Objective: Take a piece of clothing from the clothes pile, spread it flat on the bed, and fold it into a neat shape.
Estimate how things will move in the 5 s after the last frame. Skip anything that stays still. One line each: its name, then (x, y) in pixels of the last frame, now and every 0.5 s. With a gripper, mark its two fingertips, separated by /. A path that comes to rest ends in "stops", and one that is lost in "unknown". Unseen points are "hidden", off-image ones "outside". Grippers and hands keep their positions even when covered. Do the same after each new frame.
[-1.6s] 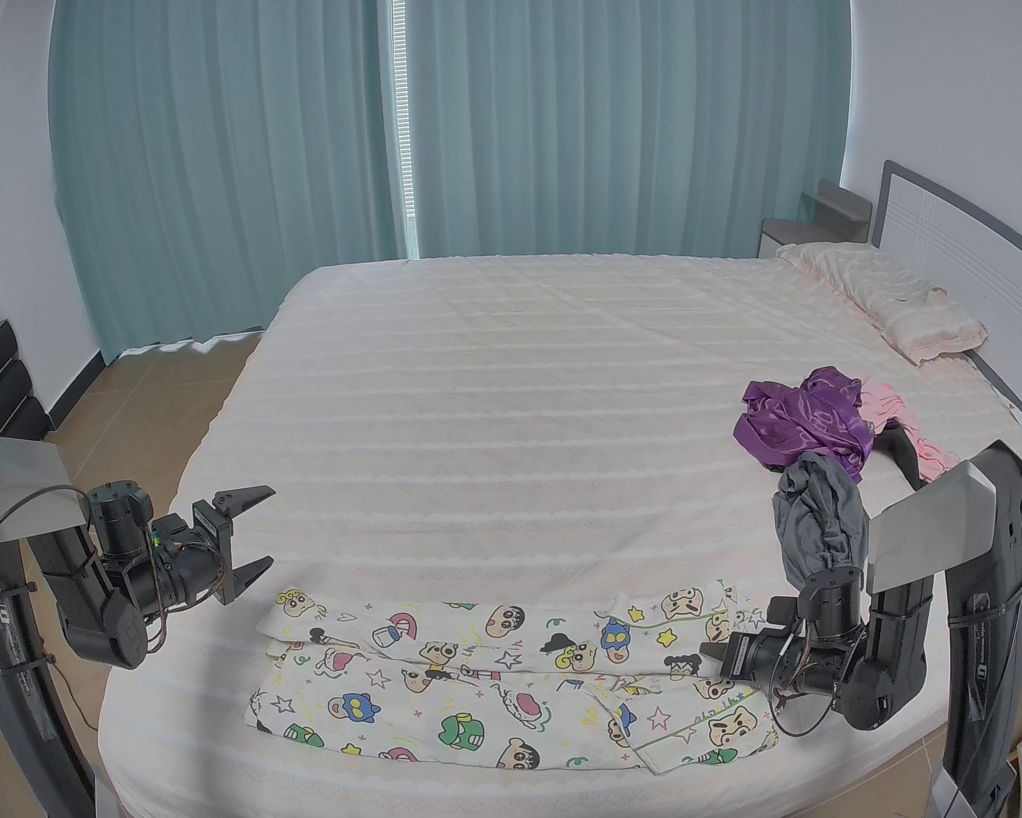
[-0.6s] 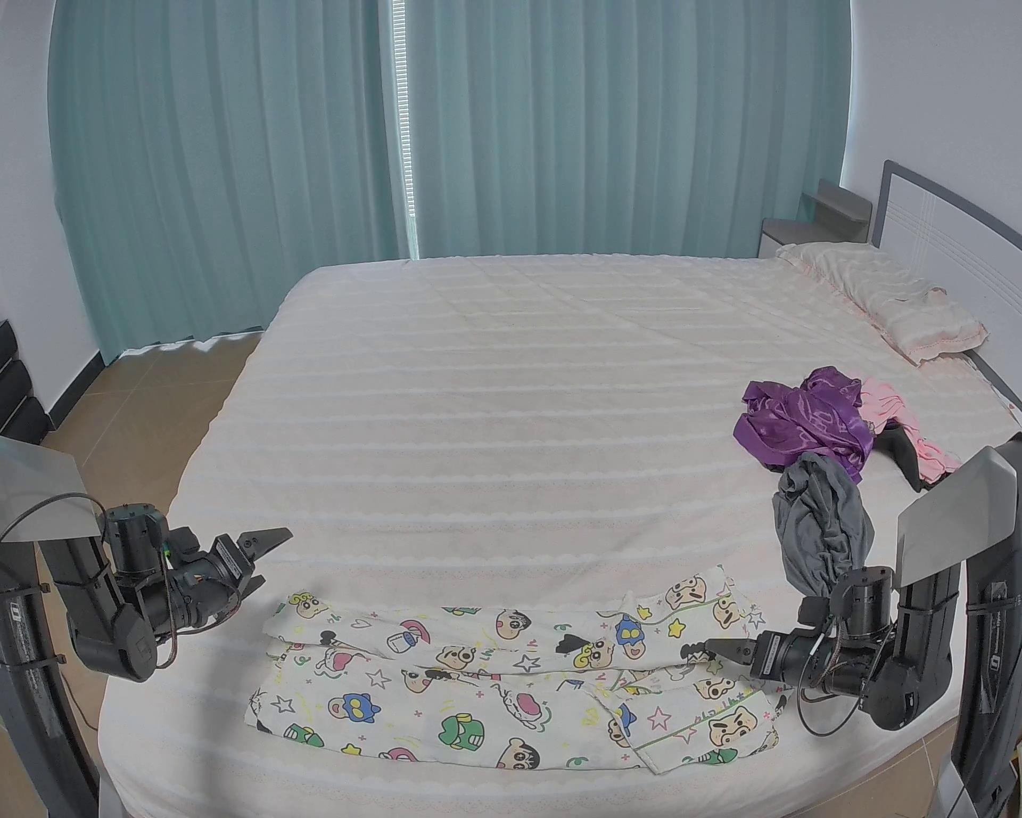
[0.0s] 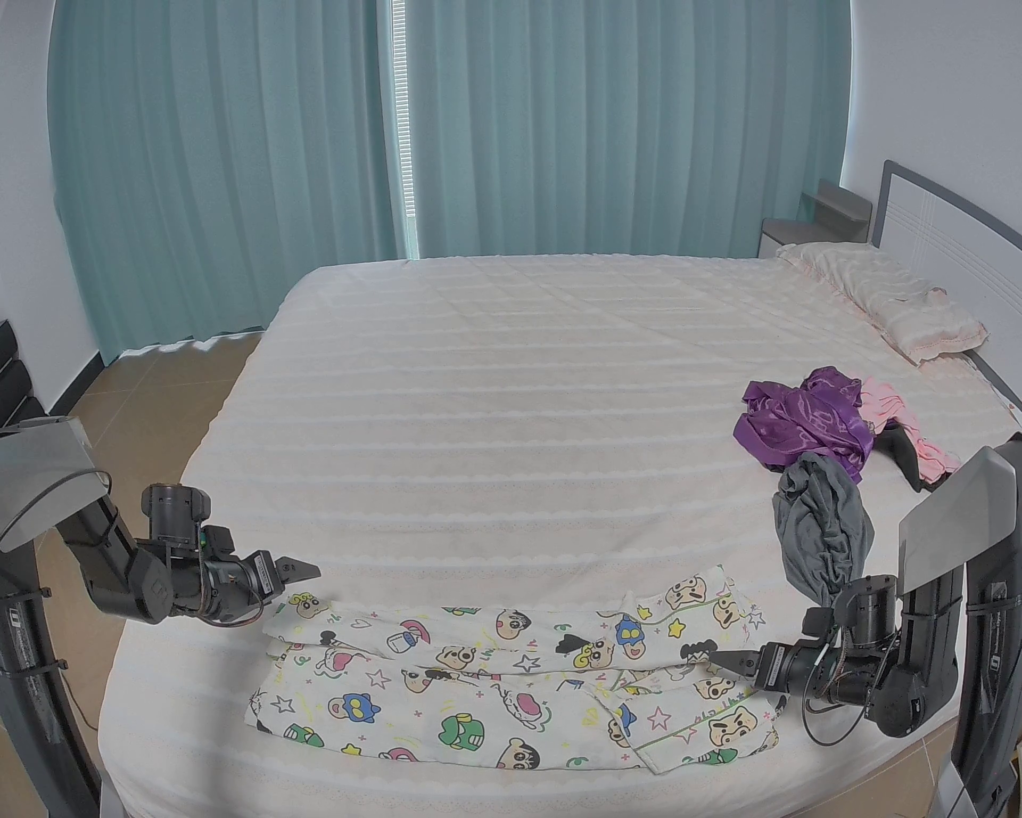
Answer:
white cartoon-print pajama top: (522, 681) (522, 680) (521, 680) (521, 679) (511, 671) (506, 666) (505, 664) (509, 671) (517, 677) stops
robot's left gripper: (270, 598)/(318, 574) (283, 603)/(333, 601) (298, 605)/(324, 605) (303, 587)/(305, 587) (298, 534)/(300, 534) (305, 504)/(307, 503) (304, 518)/(306, 518) (284, 551)/(286, 551) (282, 610)/(283, 611) (272, 637)/(274, 637) (273, 641)/(275, 642)
robot's right gripper: (713, 655)/(760, 664) (712, 658)/(760, 665) (712, 659)/(760, 667) (712, 660)/(760, 667) (710, 662)/(758, 669) (708, 665)/(756, 672) (708, 666)/(756, 673) (707, 667)/(755, 675) (706, 668)/(755, 675) (703, 657)/(749, 669) (682, 639)/(727, 651)

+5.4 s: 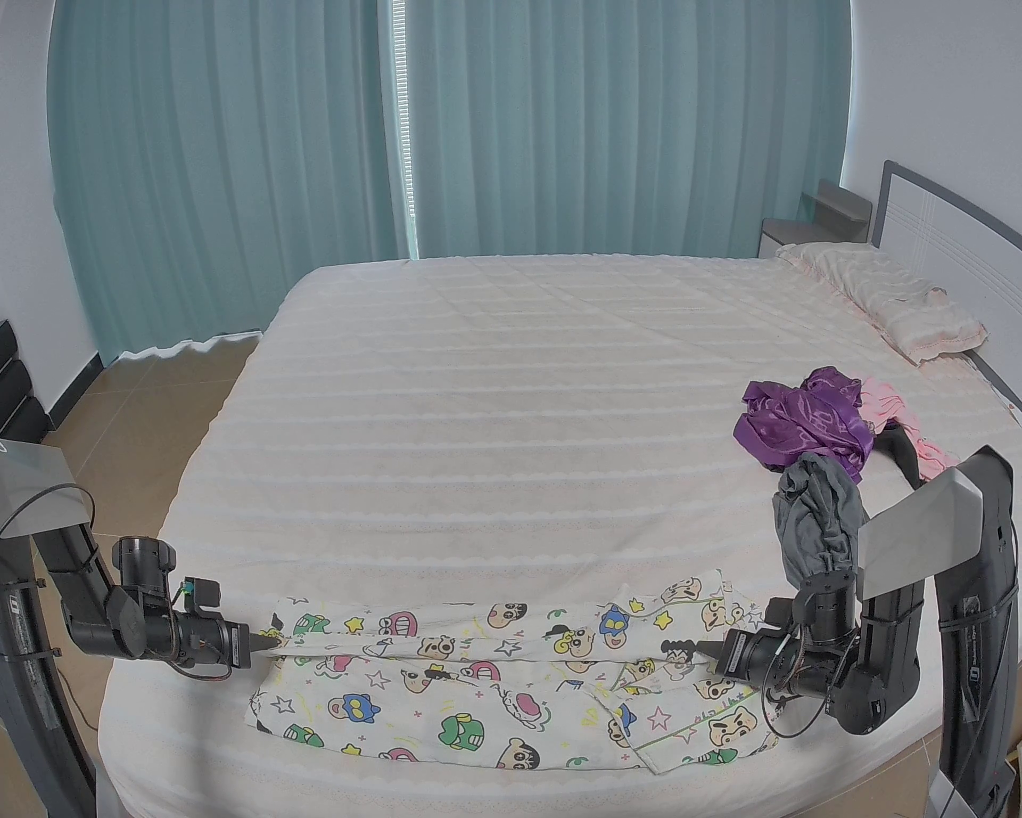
robot's left gripper: (273, 641)/(275, 641) (271, 635)/(272, 636) (271, 641)/(273, 641) (267, 649)/(286, 652) (239, 664)/(278, 663) (222, 652)/(229, 587) (227, 628)/(227, 554) (226, 628)/(227, 555) (225, 623)/(226, 550) (228, 626)/(229, 556) (230, 629)/(231, 560)
robot's right gripper: (701, 644)/(703, 644) (721, 638)/(723, 639) (728, 657)/(730, 658) (714, 668)/(743, 674) (729, 627)/(774, 641) (681, 578)/(731, 594) (610, 589)/(666, 612) (631, 600)/(685, 630) (622, 576)/(685, 584) (593, 604)/(654, 599) (588, 611)/(637, 606)

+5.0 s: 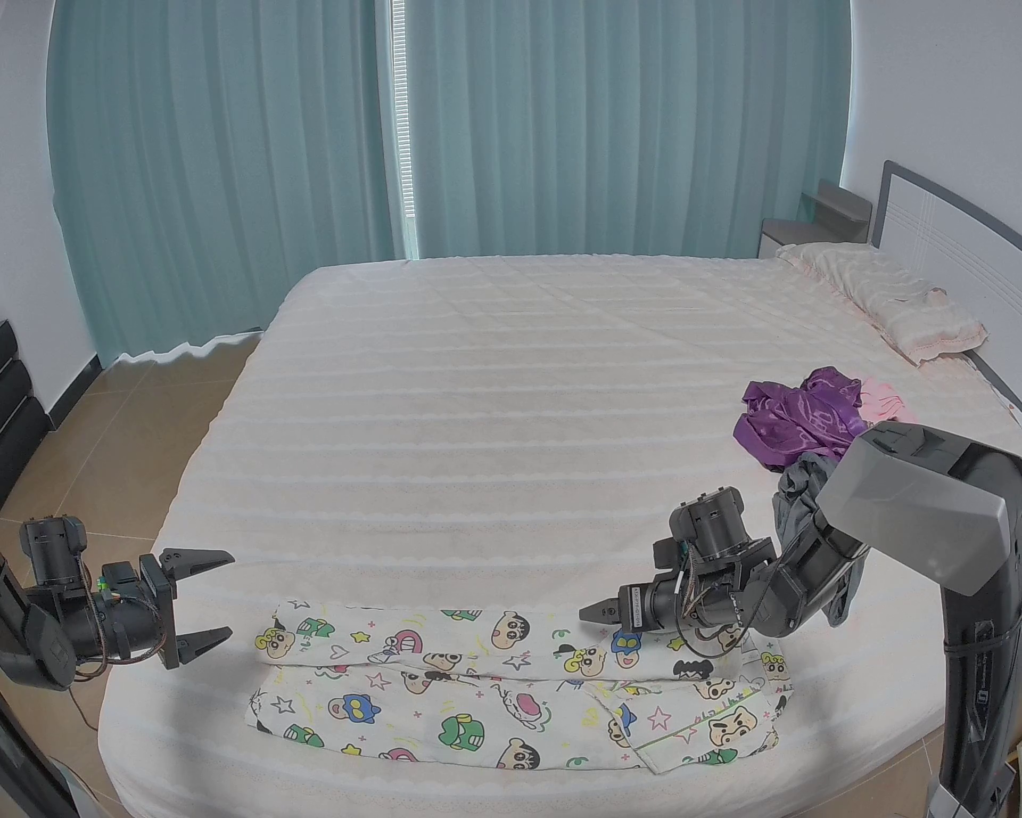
white cartoon-print pajama top: (521, 684) (521, 684) (521, 684) (521, 684) (521, 684) (521, 684) (521, 684) (520, 684) (515, 683) (493, 681) (438, 679)
robot's left gripper: (230, 629)/(231, 560) (230, 630)/(231, 561) (230, 630)/(231, 561) (230, 631)/(231, 562) (221, 634)/(236, 573) (251, 639)/(305, 606) (255, 652)/(318, 639) (274, 671)/(341, 664) (297, 666)/(302, 666) (260, 649)/(265, 648) (178, 624)/(182, 624)
robot's right gripper: (588, 611)/(637, 606) (615, 609)/(619, 609) (591, 602)/(629, 599) (618, 594)/(683, 604) (654, 554)/(711, 589) (738, 562)/(782, 601) (761, 556)/(803, 595) (766, 548)/(807, 587) (769, 546)/(809, 585) (773, 541)/(813, 582) (775, 539)/(814, 580)

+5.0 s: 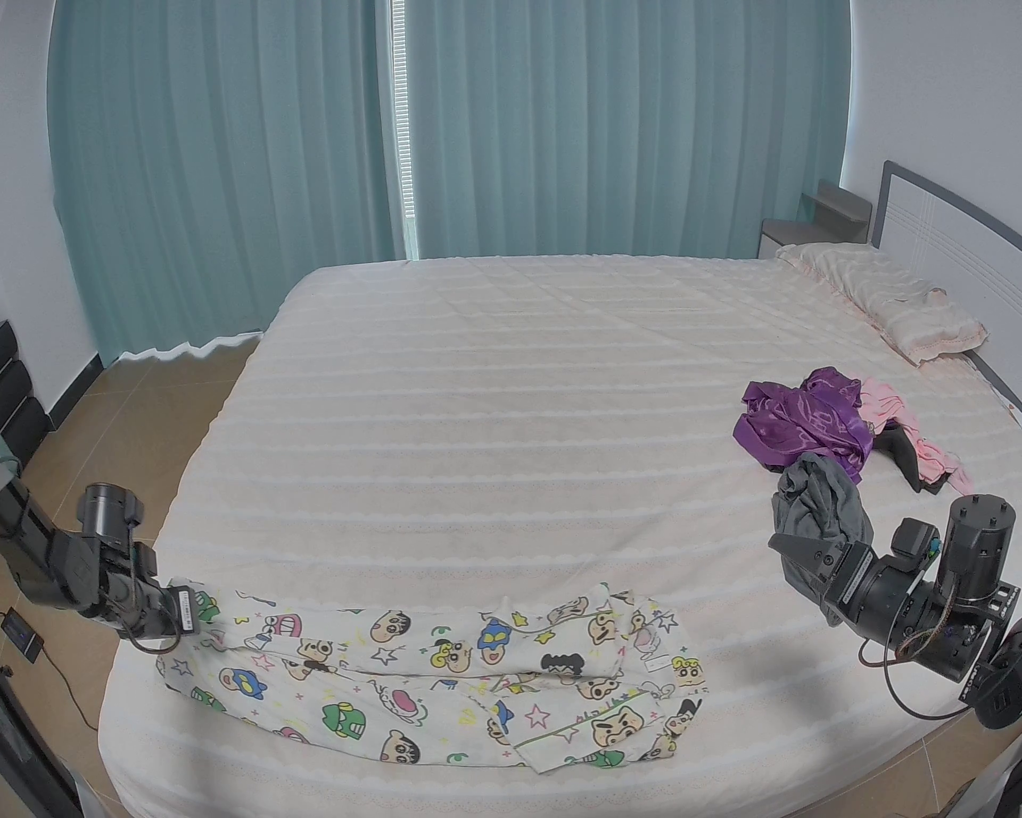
white cartoon-print pajama top: (438, 679) (359, 668) (369, 663) (437, 671) (464, 680) (468, 682) (468, 678) (470, 659) (490, 649) (534, 651) (551, 655)
robot's left gripper: (178, 624)/(182, 624) (108, 584)/(112, 583) (201, 563)/(206, 562) (383, 580)/(390, 578) (489, 610)/(505, 607) (459, 608)/(558, 581) (352, 613)/(442, 560) (262, 648)/(314, 576) (235, 638)/(273, 559) (223, 667)/(258, 591) (226, 680)/(258, 604)
robot's right gripper: (775, 539)/(814, 580) (775, 539)/(815, 580) (777, 537)/(816, 578) (780, 534)/(818, 575) (779, 536)/(817, 576) (776, 541)/(815, 581) (767, 553)/(808, 591) (726, 593)/(774, 621) (596, 566)/(665, 577) (546, 618)/(624, 610) (592, 647)/(669, 623)

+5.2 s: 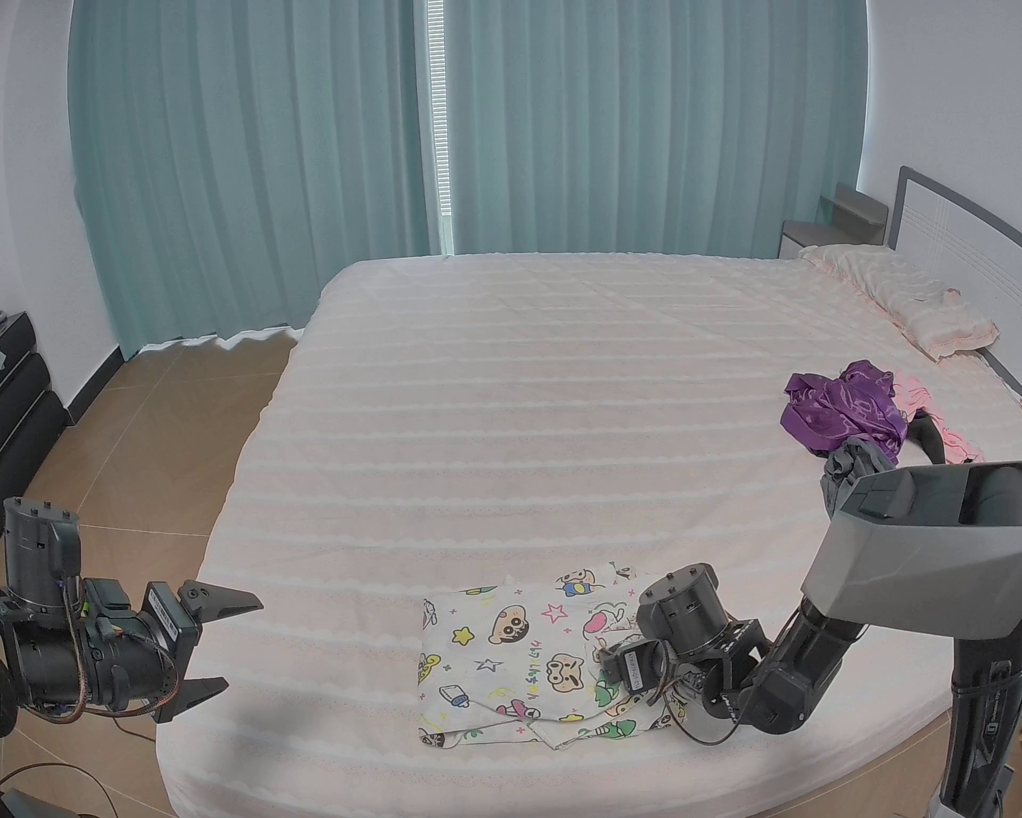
robot's right gripper: (612, 647)/(689, 620) (676, 663)/(748, 622) (689, 646)/(763, 608) (607, 574)/(678, 576) (620, 572)/(680, 582) (618, 554)/(676, 566) (607, 574)/(665, 583) (637, 584)/(639, 584) (663, 564)/(666, 565) (672, 553)/(675, 553) (675, 568)/(678, 568)

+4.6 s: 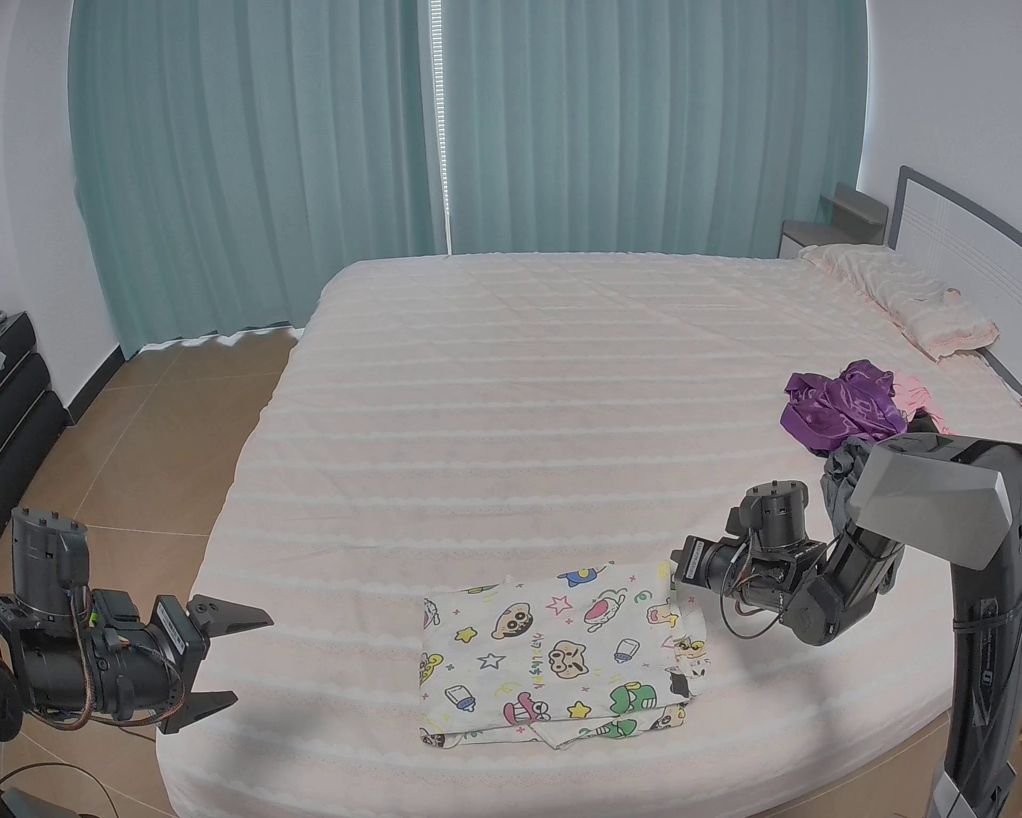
robot's left gripper: (235, 696)/(268, 622) (235, 696)/(269, 622) (240, 689)/(273, 616) (243, 697)/(277, 625) (243, 697)/(277, 626) (244, 698)/(277, 626) (244, 698)/(277, 626) (251, 687)/(286, 616) (319, 641)/(372, 586) (415, 625)/(480, 600) (433, 656)/(503, 642)
robot's right gripper: (674, 553)/(677, 554) (670, 580)/(673, 581) (637, 636)/(691, 641) (620, 673)/(677, 672) (623, 688)/(681, 685) (654, 696)/(657, 696) (677, 704)/(681, 703) (662, 686)/(723, 674) (664, 639)/(724, 635) (641, 634)/(699, 636) (615, 643)/(671, 649)

